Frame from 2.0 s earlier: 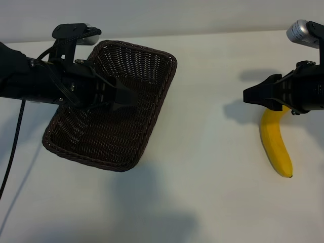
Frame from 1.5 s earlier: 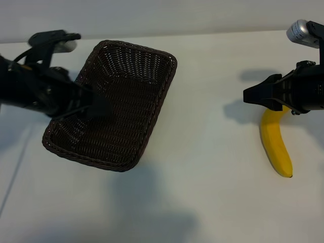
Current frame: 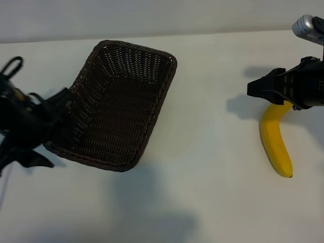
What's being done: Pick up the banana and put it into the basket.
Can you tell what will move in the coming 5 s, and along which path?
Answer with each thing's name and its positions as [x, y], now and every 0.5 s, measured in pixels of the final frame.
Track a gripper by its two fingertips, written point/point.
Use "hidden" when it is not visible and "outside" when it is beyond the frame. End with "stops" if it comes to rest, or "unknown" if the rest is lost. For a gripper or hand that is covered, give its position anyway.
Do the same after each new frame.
dark brown wicker basket: [110, 105] [110, 105] [110, 105] [111, 105] [113, 102] [119, 96] [126, 91] [133, 86] [146, 68] [146, 93] [163, 99]
robot's left gripper: [49, 162]/[69, 141] [82, 162]/[99, 141] [71, 166]/[90, 145] [72, 164]/[89, 143] [77, 163]/[93, 142] [89, 159]/[103, 139] [97, 149]/[103, 140] [96, 129]/[100, 124] [77, 88]/[83, 85] [81, 93]/[87, 93] [102, 99]/[108, 98]

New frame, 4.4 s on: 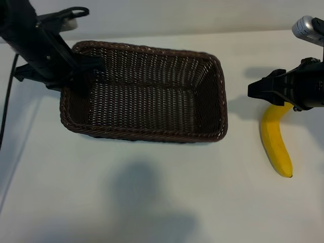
dark brown wicker basket: [144, 92] [162, 98] [166, 103] [166, 105] stops
robot's left gripper: [79, 92]/[86, 91] [101, 99]/[107, 98] [106, 104]/[111, 104] [107, 106]/[113, 105] [95, 105]/[115, 104] [66, 78]/[89, 79] outside/[22, 85] outside/[19, 87] outside outside outside

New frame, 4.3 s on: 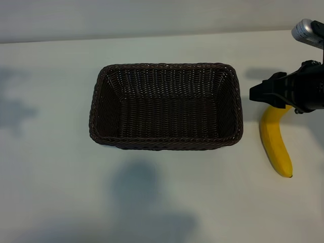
yellow banana: [275, 138] [275, 138] [275, 138] [275, 138] [275, 138] [275, 138] [275, 138] [275, 138] [273, 138] [270, 137] [281, 133]
robot's right gripper: [253, 94]/[269, 96] [253, 95]/[269, 96] [253, 96]/[269, 97] [255, 98]/[271, 99] [265, 116]/[284, 117] [276, 118]/[300, 118] [280, 133]/[306, 132] [264, 133]/[288, 133] [258, 142]/[281, 141] [260, 141]/[277, 141] [270, 137]/[287, 136]

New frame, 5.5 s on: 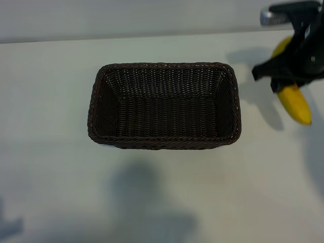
yellow banana: [288, 80] [243, 70] [177, 73] [161, 85] [156, 98] [159, 104] [163, 108] [166, 110] stops
robot's right gripper: [275, 91]/[295, 87] [234, 78]/[250, 71] [179, 87]/[187, 70] [168, 94]/[165, 75] [165, 112]/[162, 96] [169, 117]/[166, 100] [169, 120]/[167, 98] [181, 113]/[186, 91] [228, 87]/[246, 74] [288, 68]/[312, 66] [313, 72]/outside

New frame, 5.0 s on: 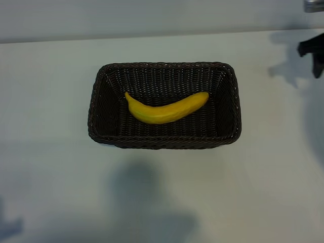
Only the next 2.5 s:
robot's right gripper: [317, 73]/outside outside outside outside outside outside

